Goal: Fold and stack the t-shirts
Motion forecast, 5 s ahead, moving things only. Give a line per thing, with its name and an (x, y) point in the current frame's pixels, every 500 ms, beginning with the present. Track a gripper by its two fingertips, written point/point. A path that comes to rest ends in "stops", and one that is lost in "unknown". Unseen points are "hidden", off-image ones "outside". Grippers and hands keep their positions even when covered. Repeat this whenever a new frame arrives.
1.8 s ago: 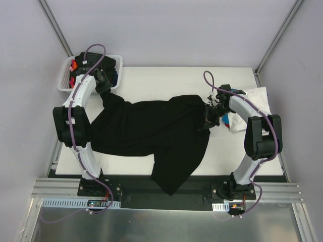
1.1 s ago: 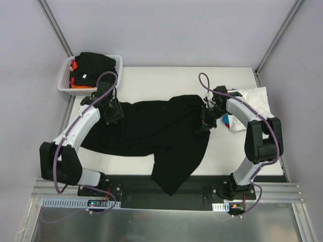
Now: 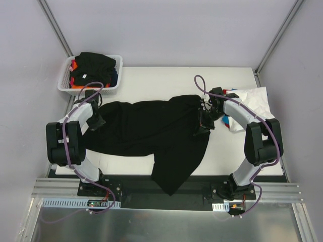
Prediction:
black t-shirt: (156, 135) (156, 135) (155, 137) (155, 137) (155, 137) (156, 139) (156, 140) (156, 141) (156, 141) (155, 141) (154, 141)
robot's left gripper: (97, 131)/(98, 131) (95, 145)/(96, 145) (101, 156)/(101, 156) (98, 158)/(98, 158) (96, 154)/(96, 154) (93, 152)/(94, 151) (93, 150)/(94, 150) (98, 145)/(98, 145) (115, 142)/(116, 142) (111, 146)/(112, 146) (110, 150)/(110, 149)
robot's right gripper: (194, 134)/(194, 134) (194, 134)/(194, 134) (194, 134)/(194, 134) (194, 141)/(194, 141) (183, 154)/(183, 154) (180, 163)/(180, 163) (189, 167)/(189, 167) (193, 163)/(193, 163) (175, 160)/(175, 160) (175, 169)/(175, 169) (187, 178)/(187, 178)

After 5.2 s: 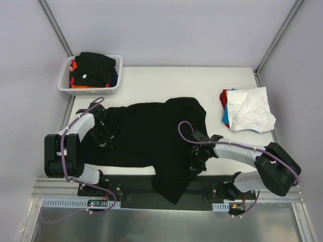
black t-shirt: (154, 142) (154, 142) (154, 139) (155, 139) (156, 141) (156, 141) (156, 141) (156, 141) (156, 141) (158, 142) (160, 145)
robot's left gripper: (112, 148)/(112, 148) (112, 140)/(112, 139) (112, 133)/(112, 133) (113, 136)/(113, 136) (115, 136)/(116, 136) (120, 132)/(120, 132) (119, 131)/(120, 131) (117, 135)/(118, 135) (117, 137)/(118, 136) stops
robot's right gripper: (188, 177)/(188, 177) (174, 160)/(174, 160) (179, 144)/(179, 144) (191, 159)/(191, 159) (203, 163)/(203, 163) (200, 153)/(200, 153) (199, 152)/(199, 152) (198, 160)/(198, 160) (198, 162)/(198, 162) (199, 167)/(199, 167) (212, 176)/(212, 176)

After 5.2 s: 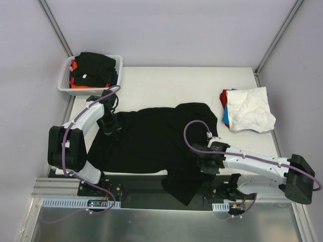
robot's left gripper: (117, 139)/(118, 138) (117, 140)/(118, 139) (116, 142)/(117, 142) (116, 143)/(117, 142) (116, 142)/(117, 141) (116, 141)/(117, 141) (109, 130)/(111, 130) (103, 124)/(105, 123) (94, 125)/(103, 120) (99, 124)/(106, 119) (94, 132)/(101, 128)
robot's right gripper: (208, 171)/(208, 171) (185, 178)/(195, 178) (182, 196)/(192, 194) (182, 202)/(193, 200) (187, 204)/(187, 204) (200, 211)/(201, 211) (196, 194)/(211, 196) (202, 174)/(217, 177) (209, 165)/(224, 166) (212, 164)/(227, 164) (213, 165)/(228, 164)

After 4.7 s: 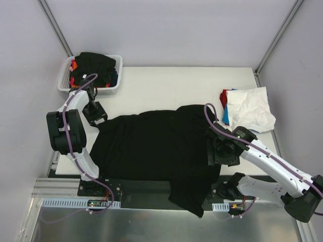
robot's left gripper: (98, 127)/(105, 123) (94, 131)/(101, 126) (99, 127)/(105, 122) (102, 123)/(102, 122) (98, 101)/(98, 101) (96, 108)/(107, 99) (114, 108)/(126, 101) (127, 122)/(133, 118) (128, 121)/(129, 121) (129, 130)/(129, 130) (128, 138)/(128, 138)
robot's right gripper: (212, 165)/(228, 165) (213, 165)/(229, 164) (213, 165)/(229, 164) (214, 165)/(229, 164) (213, 165)/(229, 164) (213, 165)/(229, 164) (215, 159)/(228, 159) (214, 132)/(215, 133) (200, 114)/(200, 114) (197, 129)/(197, 129) (198, 123)/(198, 123)

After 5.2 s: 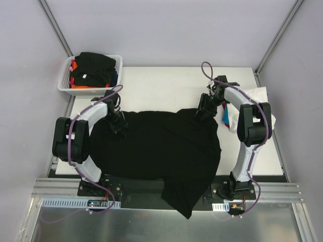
robot's left gripper: (127, 135)/(129, 133) (127, 128)/(131, 125) (124, 129)/(128, 127) (122, 133)/(126, 131) (120, 135)/(125, 132) (123, 133)/(128, 130) (127, 130)/(132, 128) (128, 131)/(132, 129) (127, 132)/(132, 129) (127, 129)/(132, 126) (126, 131)/(130, 129)
robot's right gripper: (196, 116)/(202, 118) (209, 103)/(216, 107) (208, 105)/(214, 110) (204, 109)/(210, 113) (201, 111)/(201, 111) (204, 101)/(204, 101) (201, 136)/(201, 136) (195, 149)/(196, 149) (191, 134)/(201, 137) (195, 123)/(204, 127) (196, 121)/(204, 125)

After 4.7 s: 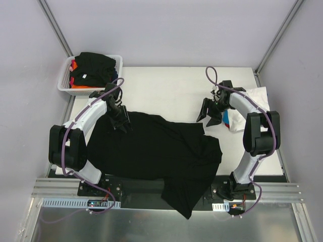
black t-shirt: (158, 153) (158, 153) (158, 153) (159, 151) (160, 149) (163, 146) (165, 144) (165, 144) (165, 144) (165, 145) (165, 151)
robot's left gripper: (126, 131)/(131, 129) (125, 131)/(130, 129) (124, 133)/(129, 130) (124, 133)/(129, 131) (125, 129)/(130, 127) (125, 129)/(130, 127) (125, 133)/(130, 131) (126, 131)/(131, 128) (133, 116)/(135, 115) (132, 117)/(133, 117) (129, 141)/(130, 141)
robot's right gripper: (197, 121)/(206, 125) (198, 122)/(202, 124) (198, 124)/(198, 124) (199, 112)/(199, 112) (205, 98)/(205, 98) (216, 88)/(216, 88) (216, 89)/(216, 89) (214, 92)/(214, 92) (200, 117)/(200, 117) (189, 125)/(189, 125) (189, 124)/(189, 124)

